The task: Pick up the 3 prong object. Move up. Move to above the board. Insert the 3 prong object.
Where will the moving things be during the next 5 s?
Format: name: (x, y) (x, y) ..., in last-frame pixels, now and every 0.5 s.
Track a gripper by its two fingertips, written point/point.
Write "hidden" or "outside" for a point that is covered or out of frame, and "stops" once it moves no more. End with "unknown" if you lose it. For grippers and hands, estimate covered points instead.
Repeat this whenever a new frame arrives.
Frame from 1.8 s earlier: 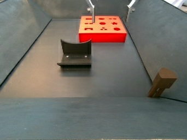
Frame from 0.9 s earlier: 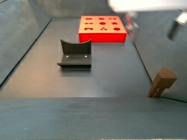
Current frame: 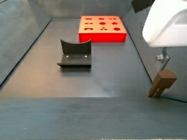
brown three-prong object: (162, 82) (162, 82) (162, 82) (162, 82) (159, 81) (156, 79) (155, 77) (154, 73) (158, 62) (164, 49) (171, 30)
gripper: (161, 68)/outside (159, 73)/outside (149, 73)/(183, 75) (145, 78)/(177, 79) (143, 81)/(174, 81) (151, 81)/(165, 81) (147, 78)/(161, 78) (148, 72)/(162, 73) (152, 62)/(168, 63) (157, 46)/(174, 48) (165, 26)/(185, 29)

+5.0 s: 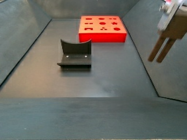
brown three-prong object: (171, 30) (179, 13) (171, 2) (152, 0) hidden hidden hidden hidden (105, 0) (104, 6) (103, 12)
gripper: (165, 26)/(185, 29) outside outside outside outside outside outside outside outside outside (97, 10)/(106, 10)

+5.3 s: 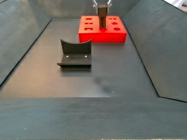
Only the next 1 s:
brown three-prong object: (103, 16) (102, 18) (102, 21)

